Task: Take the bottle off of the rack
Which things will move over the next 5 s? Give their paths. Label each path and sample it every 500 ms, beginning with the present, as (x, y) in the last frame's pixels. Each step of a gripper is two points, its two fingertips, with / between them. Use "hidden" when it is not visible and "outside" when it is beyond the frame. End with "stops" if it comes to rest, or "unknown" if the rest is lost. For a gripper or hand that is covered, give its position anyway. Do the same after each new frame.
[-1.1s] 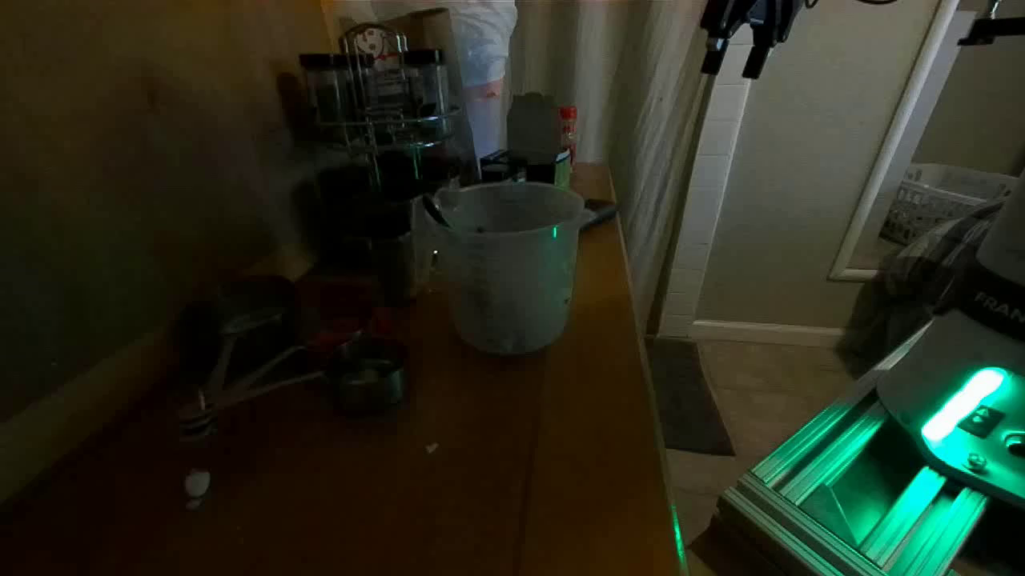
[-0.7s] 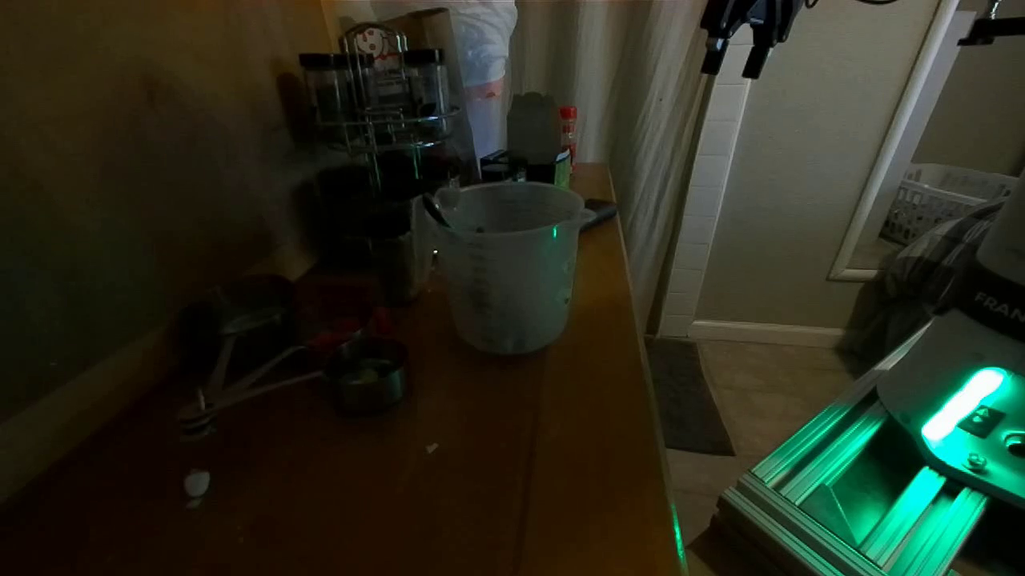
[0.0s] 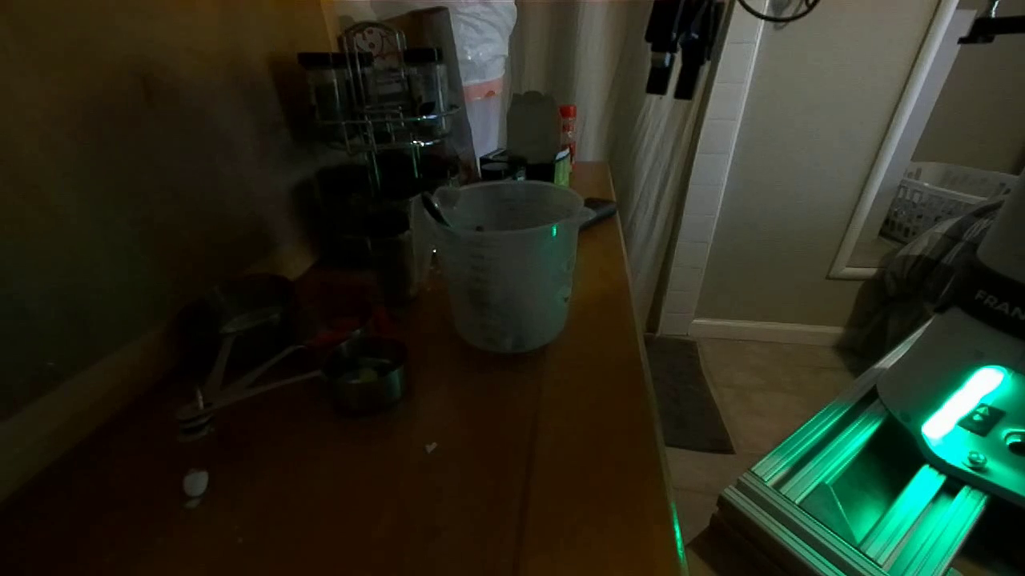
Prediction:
clear spice bottle with black lid: (428, 93) (428, 93) (428, 93) (428, 93) (428, 93) (428, 93) (434, 48) (463, 38) (526, 105) (532, 168) (522, 196)
gripper: (684, 98)/(658, 94) (636, 93)/(625, 76) (574, 63)/(555, 55) (470, 29)/(439, 29) (446, 54)/(413, 58) (430, 74)/(410, 79) (416, 37)/(398, 40) (466, 3)/(448, 3) (523, 87)/(510, 90) (528, 160)/(521, 162) (507, 184)/(503, 193)

